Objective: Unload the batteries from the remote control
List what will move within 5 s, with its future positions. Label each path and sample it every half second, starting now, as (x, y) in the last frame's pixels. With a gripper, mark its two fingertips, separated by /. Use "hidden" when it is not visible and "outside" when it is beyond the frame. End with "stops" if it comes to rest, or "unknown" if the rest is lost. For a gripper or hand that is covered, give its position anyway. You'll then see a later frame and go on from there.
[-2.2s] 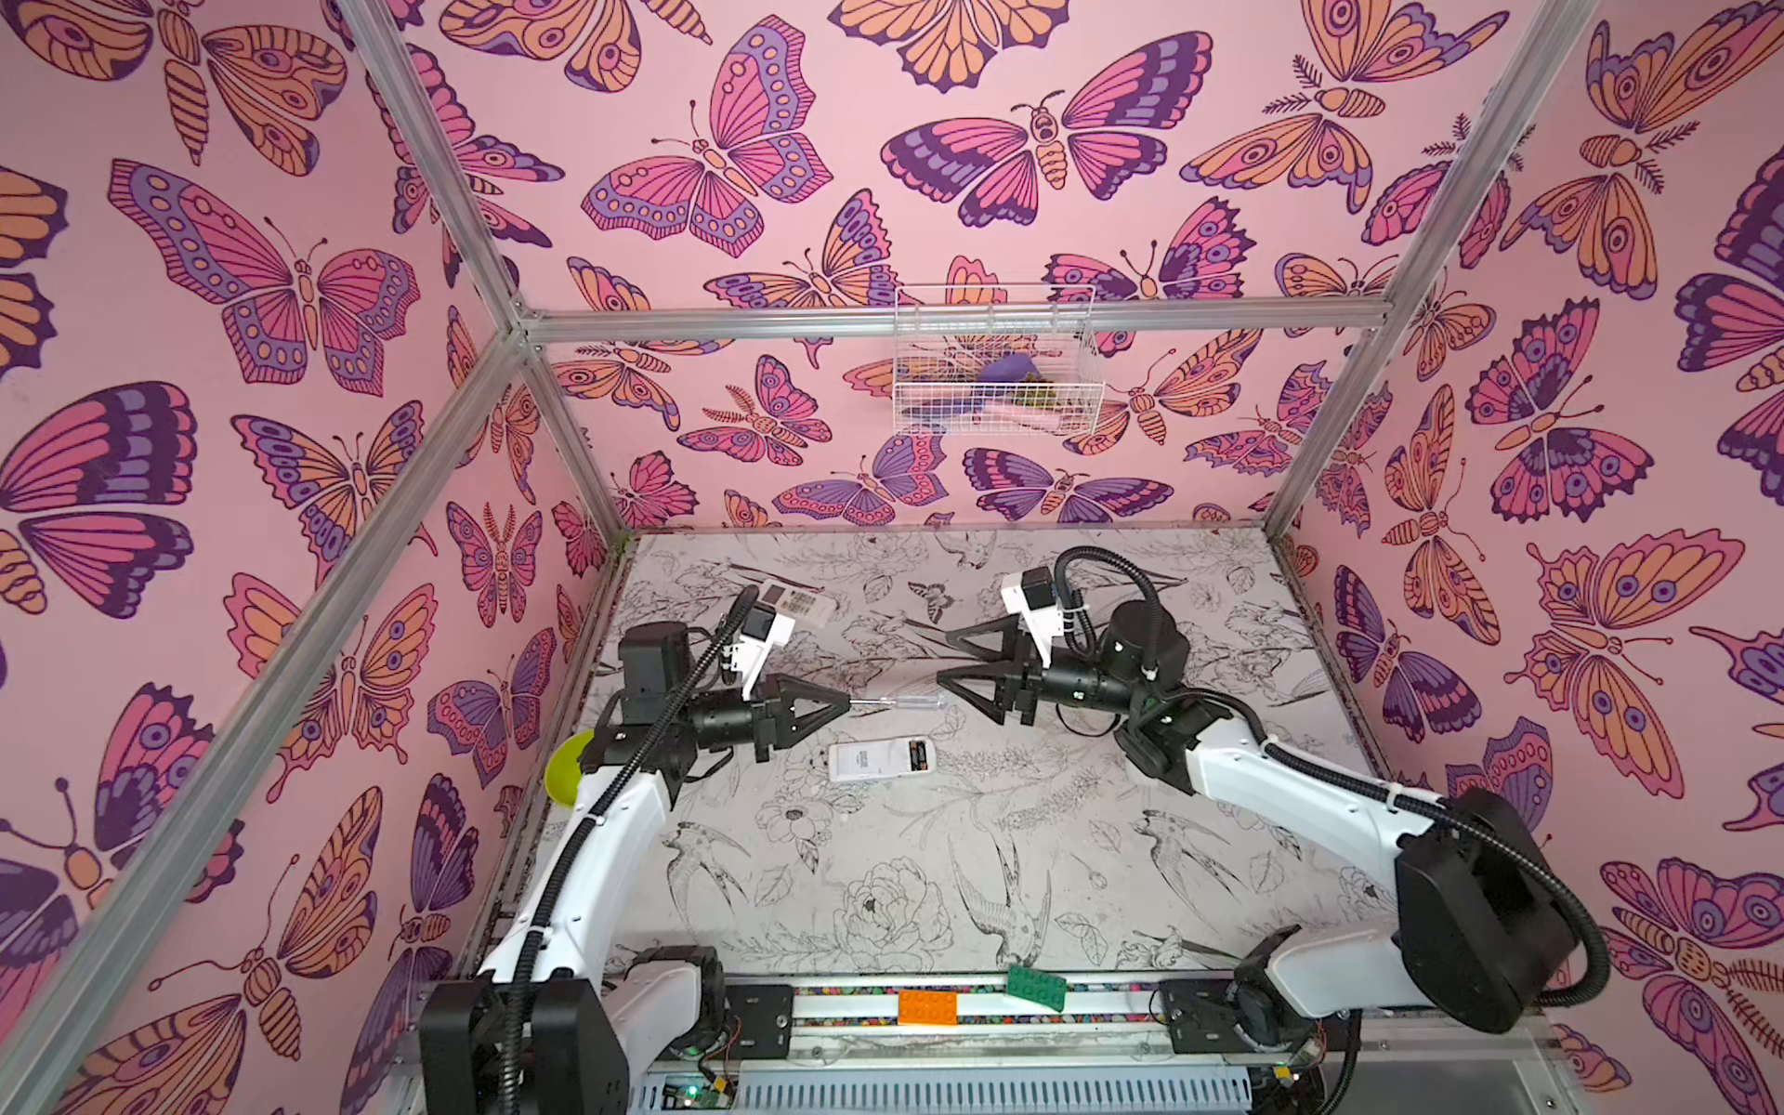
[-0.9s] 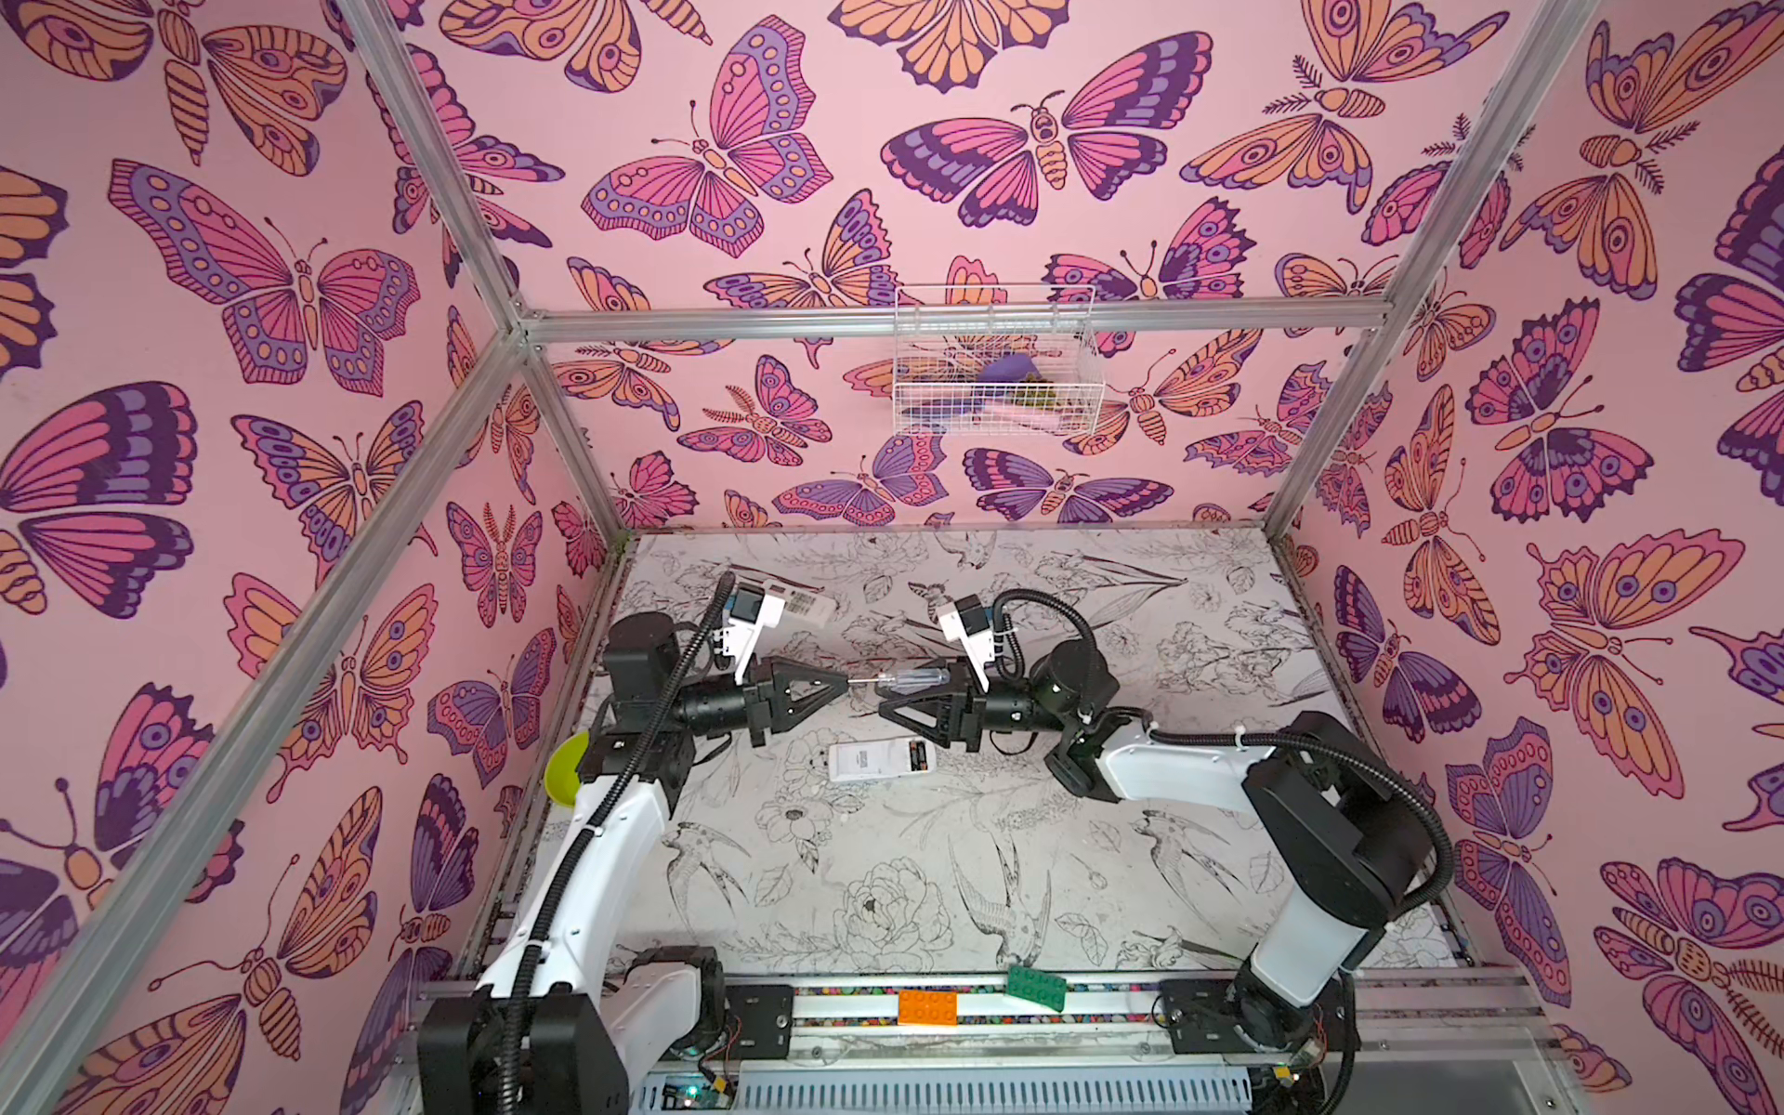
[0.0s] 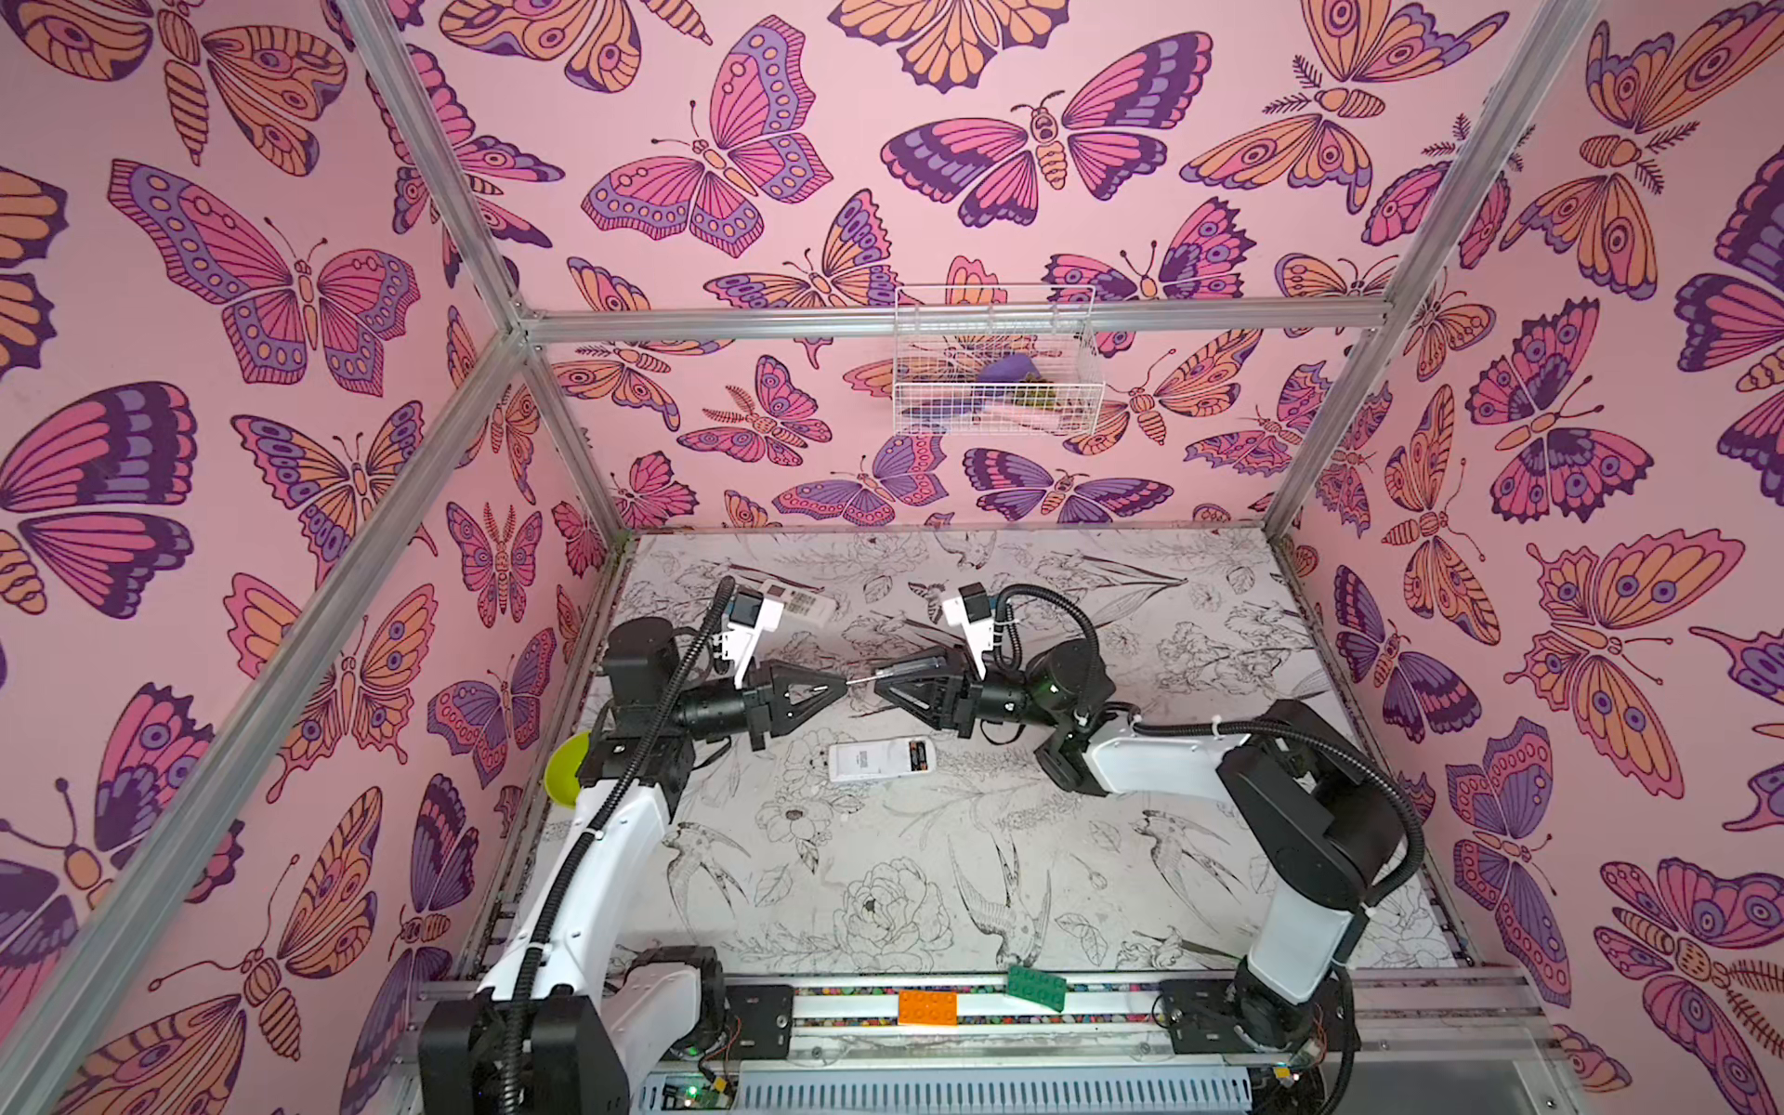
white remote control: (881, 758) (881, 758) (881, 758) (881, 758) (881, 758) (881, 758) (881, 758) (881, 758) (883, 758) (889, 782) (895, 803)
clear-handled screwdriver: (900, 677) (898, 677) (898, 677) (956, 686) (984, 728) (991, 742) (979, 741) (956, 722) (952, 726) (963, 737) (964, 769)
robot's left gripper: (844, 684)/(845, 685) (842, 683)/(842, 685) (839, 679)/(846, 692) (821, 658)/(839, 686) (830, 678)/(858, 741) (860, 712)/(873, 782) (859, 724)/(869, 791) (866, 737)/(870, 793) (872, 745)/(872, 792) (889, 763)/(885, 800) (898, 791)/(891, 836)
robot's right gripper: (875, 689)/(873, 674) (871, 684)/(870, 677) (896, 683)/(895, 676) (957, 686)/(958, 679) (985, 730)/(988, 720) (993, 748)/(997, 738) (980, 745)/(984, 737) (954, 724)/(959, 717) (947, 726)/(951, 720) (958, 736)/(962, 729) (961, 774)/(966, 767)

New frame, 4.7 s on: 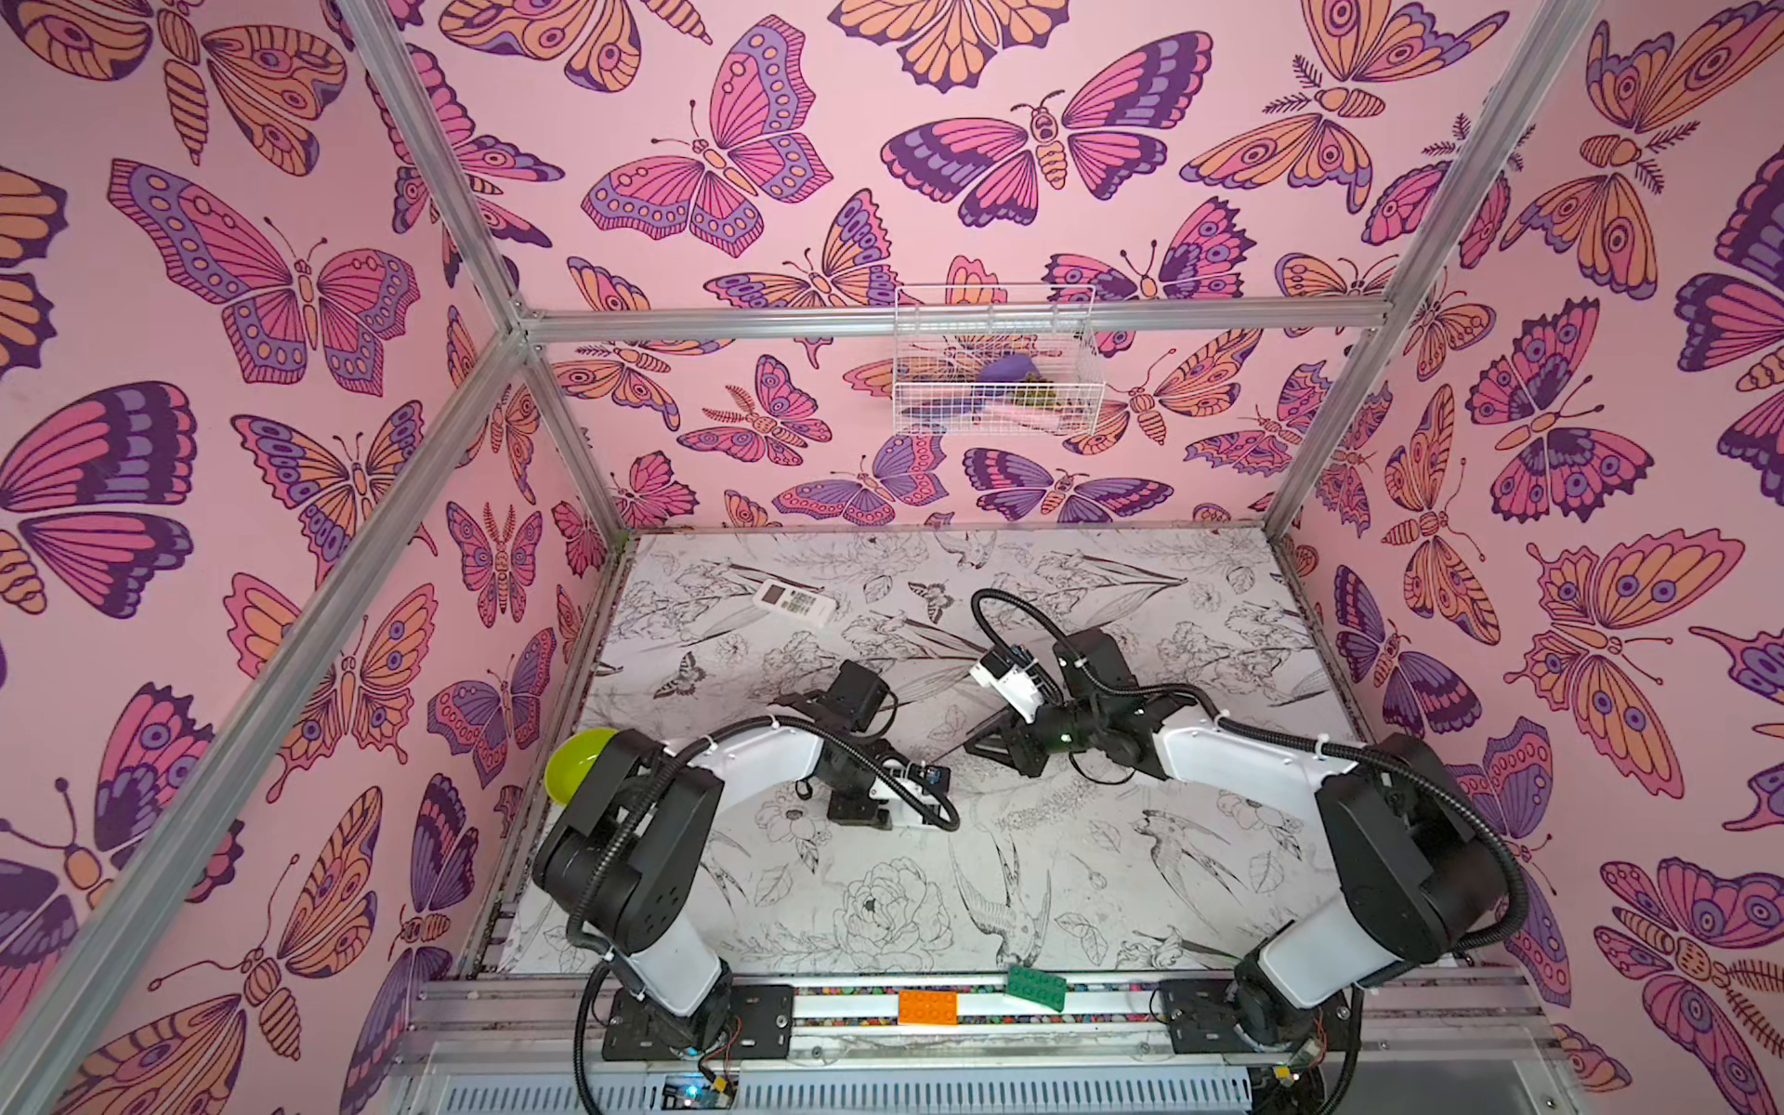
clear-handled screwdriver: (970, 741) (967, 772) (973, 781) (974, 787) (976, 792) (976, 798) (976, 800) (976, 801) (973, 796) (971, 783) (974, 780)
robot's right gripper: (965, 747)/(969, 740) (964, 784)/(969, 776) stops

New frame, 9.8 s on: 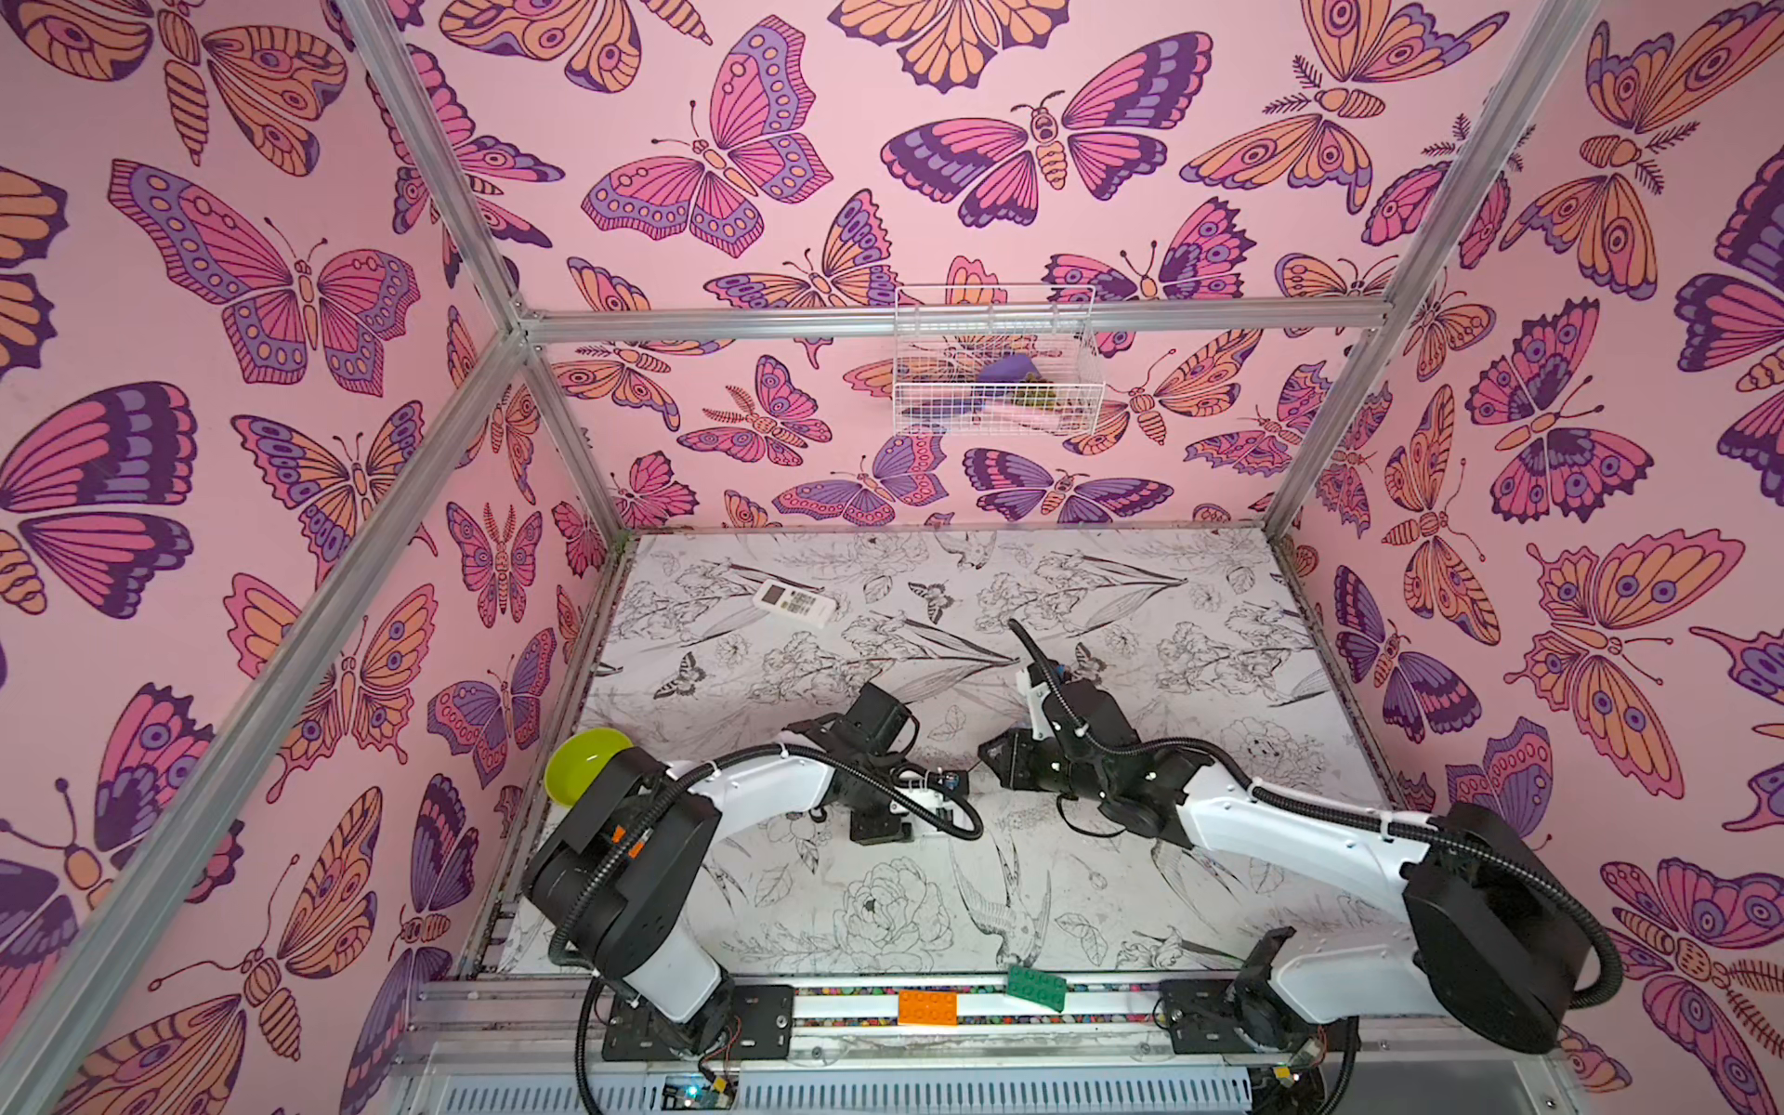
clear-handled screwdriver: (984, 758) (996, 752) (1007, 734) (1000, 682) (963, 687) (970, 680) (967, 695) (964, 710) (963, 728) (973, 757) (987, 783)
robot's left gripper: (909, 797)/(909, 837) (909, 797)/(909, 838) (927, 743)/(930, 801) (914, 693)/(928, 734) (927, 712)/(932, 726) (924, 713)/(925, 716) (925, 734)/(926, 737) (924, 752)/(925, 755) (922, 754)/(923, 757) (881, 712)/(899, 763) (856, 765)/(865, 833)
robot's right gripper: (980, 751)/(989, 751) (964, 776)/(972, 772) (1013, 725)/(1020, 724) (992, 685)/(995, 685) (958, 687)/(959, 686) (966, 699)/(972, 692) (977, 722)/(979, 705) (953, 731)/(954, 720) (950, 729)/(950, 724) (985, 767)/(987, 760) (984, 789)/(987, 779)

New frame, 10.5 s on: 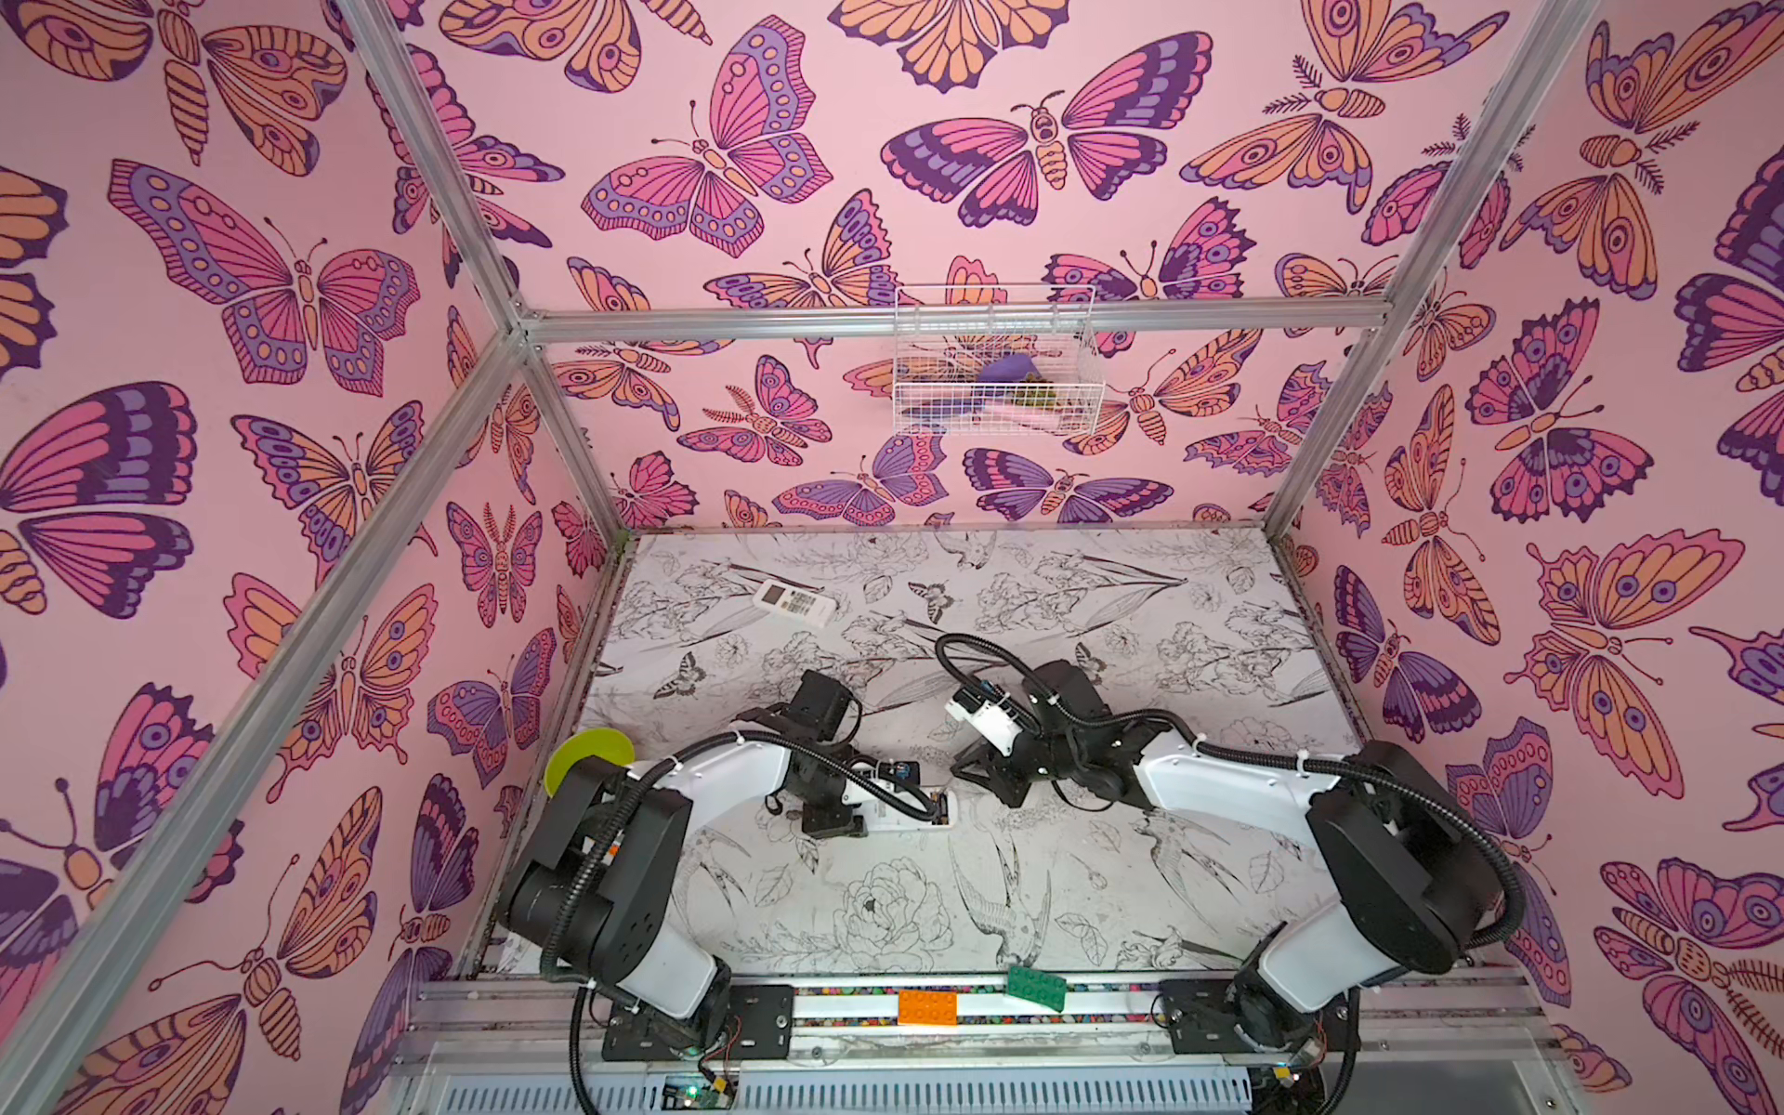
white remote control: (900, 811) (903, 811) (906, 800) (885, 753) (864, 705) (886, 661) (890, 666) (884, 674) (865, 690) (858, 720) (857, 740)
clear-handled screwdriver: (962, 767) (967, 767) (990, 750) (984, 728) (978, 705) (923, 600) (952, 613) (982, 658) (1000, 730) (973, 730) (973, 730)
small black battery: (939, 808) (942, 808) (945, 797) (920, 754) (895, 711) (917, 669) (926, 747) (930, 796) stops
robot's left gripper: (863, 792)/(863, 833) (867, 789)/(865, 831) (866, 779)/(865, 821) (853, 700)/(851, 741) (830, 677)/(818, 712) (853, 633)/(839, 657) (865, 636)/(849, 657) (842, 641)/(831, 673) (816, 691)/(830, 731) (814, 729)/(837, 762) (819, 752)/(842, 783)
robot's right gripper: (952, 773)/(957, 765) (955, 777)/(958, 772) (987, 747)/(994, 742) (1014, 728)/(1022, 728) (976, 701)/(984, 702) (919, 595)/(928, 595) (927, 628)/(935, 627) (999, 638)/(1008, 638) (1002, 730)/(1011, 730) (969, 730)/(978, 730) (970, 729)/(978, 729)

